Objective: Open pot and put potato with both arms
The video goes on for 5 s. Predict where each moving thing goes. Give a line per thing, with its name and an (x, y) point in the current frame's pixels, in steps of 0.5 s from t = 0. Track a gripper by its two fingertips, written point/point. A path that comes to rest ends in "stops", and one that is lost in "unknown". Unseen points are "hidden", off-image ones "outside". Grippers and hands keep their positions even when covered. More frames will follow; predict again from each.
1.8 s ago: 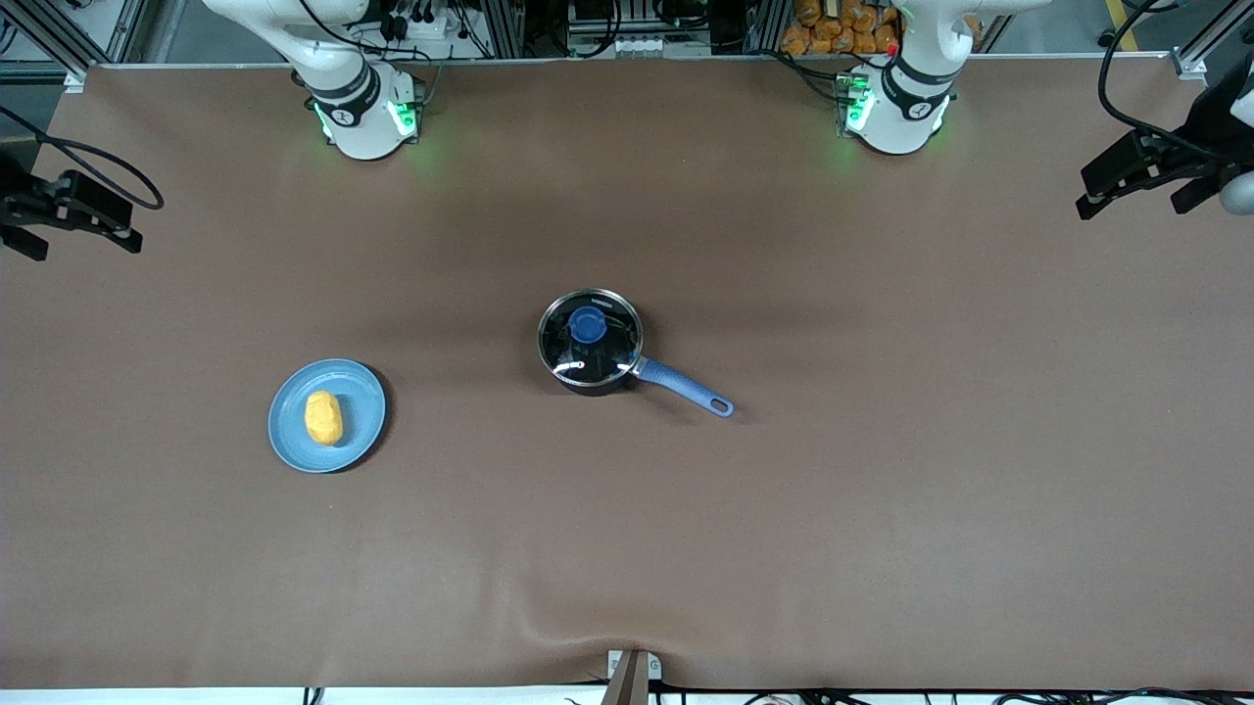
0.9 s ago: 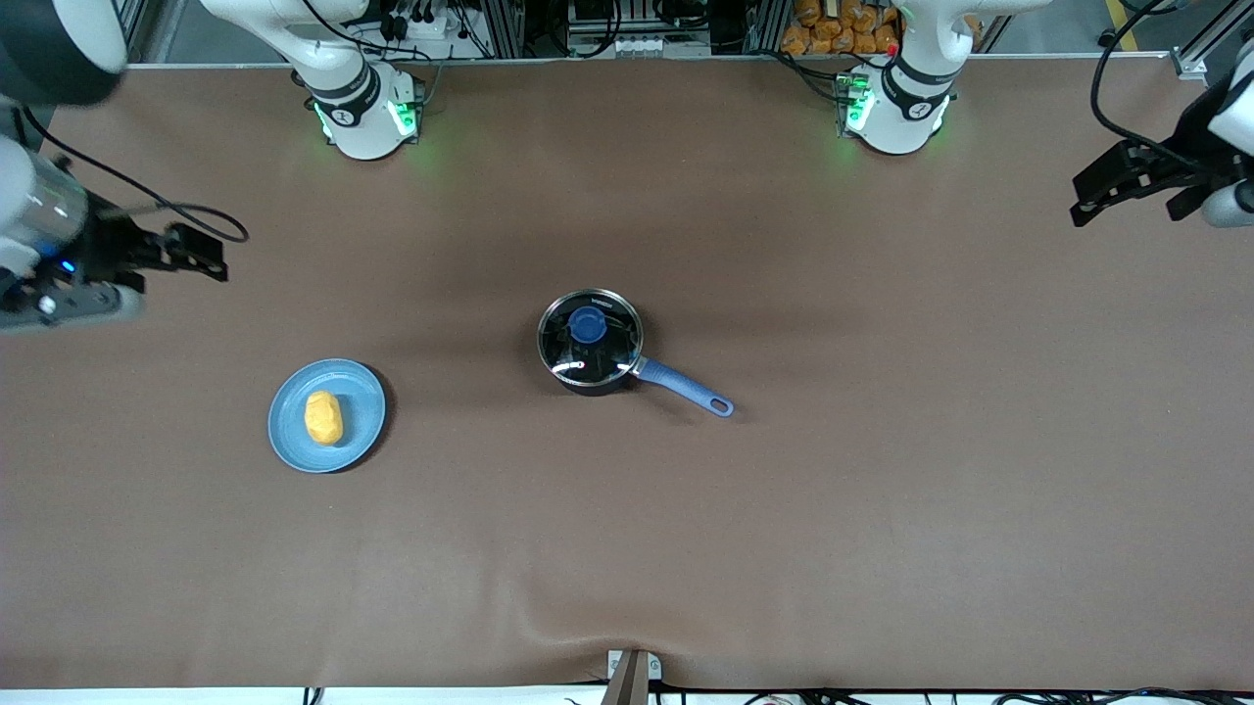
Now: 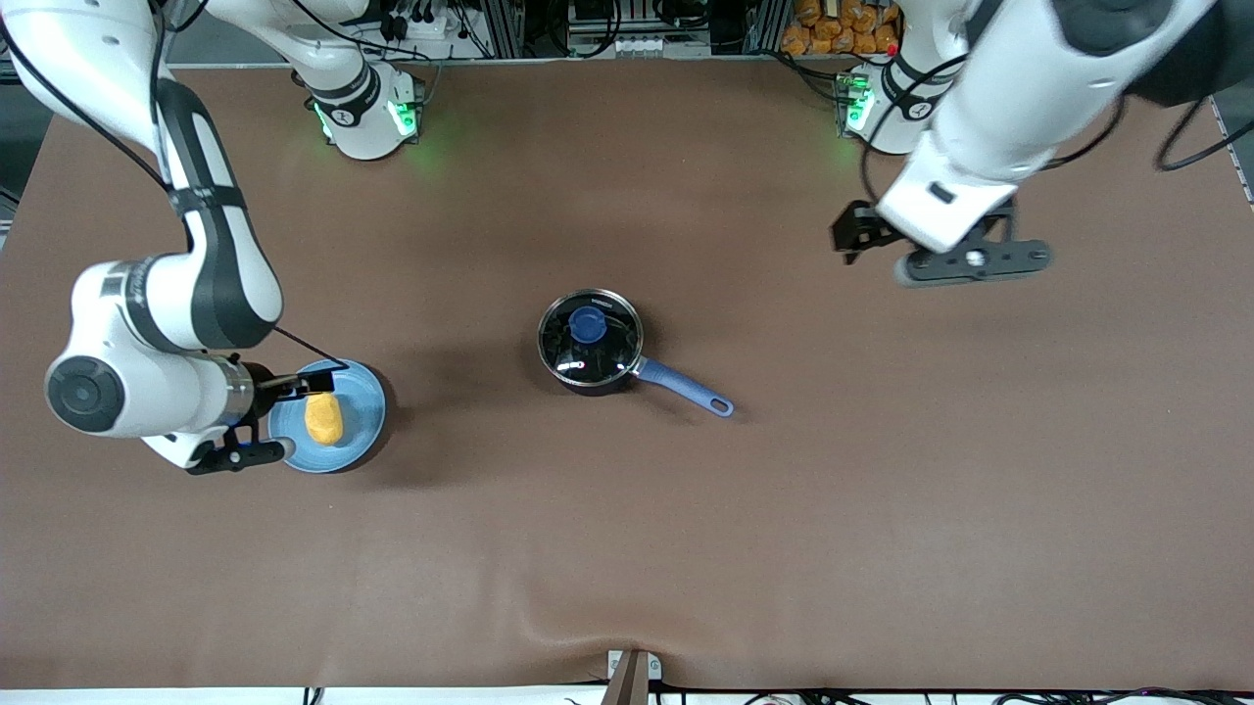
yellow potato: (323, 417) (327, 421) (332, 425) (339, 429) (341, 431) (341, 431) (333, 434) (362, 425) (392, 411) (421, 398) (443, 388)
robot's left gripper: (849, 257)/(927, 251) (760, 269)/(831, 258) (699, 279)/(766, 265) (648, 290)/(712, 276) (599, 300)/(660, 287) (570, 314)/(627, 302) (560, 317)/(616, 307) (560, 317)/(615, 310) (557, 324)/(610, 317) (568, 332)/(602, 327) (561, 336)/(596, 332)
robot's right gripper: (270, 395)/(327, 385) (302, 408)/(353, 400) (304, 416)/(355, 408) (305, 419)/(355, 411) (308, 430)/(357, 422) (330, 425)/(358, 420) (323, 428)/(352, 419) (354, 419)/(382, 410) (393, 401)/(418, 395) (424, 386)/(448, 380) (439, 380)/(462, 373)

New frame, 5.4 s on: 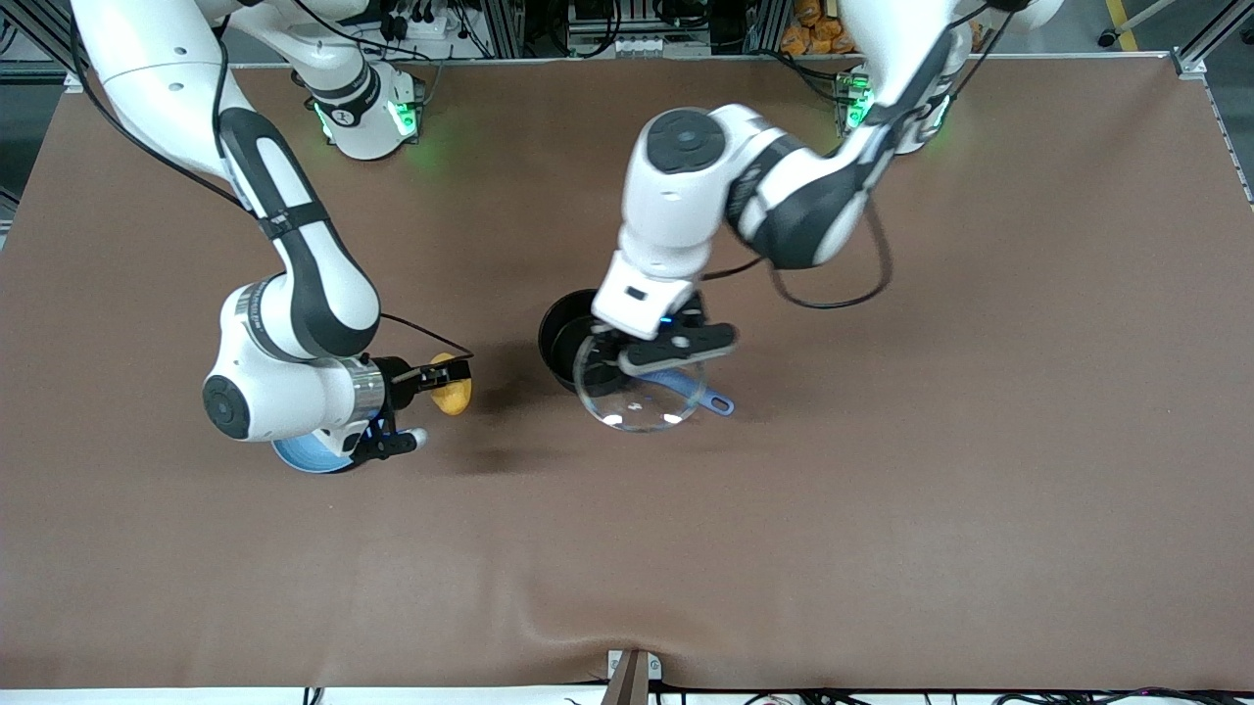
yellow potato: (451, 384) (500, 366) (549, 349) (579, 337) (581, 336) (586, 344) (589, 355) stops
glass lid with blue knob: (641, 374) (752, 383) (863, 392) (955, 404) (990, 418) (975, 423) (961, 424) (944, 424) (932, 423) stops
robot's left gripper: (621, 369)/(660, 360) (705, 370)/(747, 356) (857, 390)/(899, 374) (946, 405)/(990, 394) (981, 419)/(1022, 414) (958, 424)/(994, 422) (949, 423)/(984, 423) (932, 421)/(965, 422) (917, 419)/(960, 421) (938, 427)/(999, 431) (983, 401)/(1058, 407)
robot's right gripper: (446, 376)/(470, 370) (511, 350)/(538, 346) (555, 330)/(585, 328) (569, 329)/(598, 328) (570, 331)/(599, 331) (575, 341)/(603, 340) (576, 352)/(604, 351) (568, 355)/(612, 356) (552, 344)/(605, 345) (430, 376)/(489, 383) (278, 395)/(341, 396)

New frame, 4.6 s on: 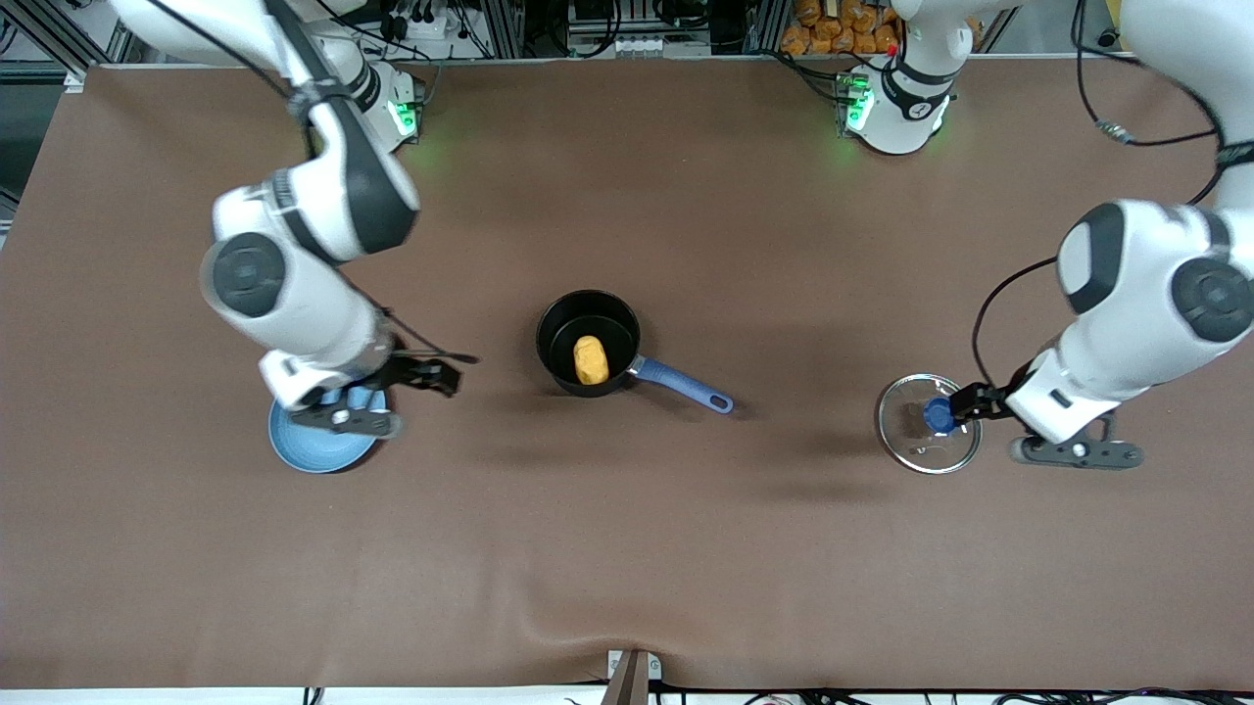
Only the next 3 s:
robot's left gripper: (959, 421)/(1025, 426) (996, 386)/(1073, 392) (1043, 316)/(1132, 318) (1048, 266)/(1137, 268) (1054, 242)/(1144, 243) (1076, 242)/(1167, 240) (1091, 231)/(1183, 228)
robot's right gripper: (383, 384)/(444, 391) (238, 394)/(302, 392) (126, 361)/(199, 352) (77, 280)/(157, 270) (62, 254)/(144, 246) (62, 257)/(144, 248) (52, 257)/(136, 248)

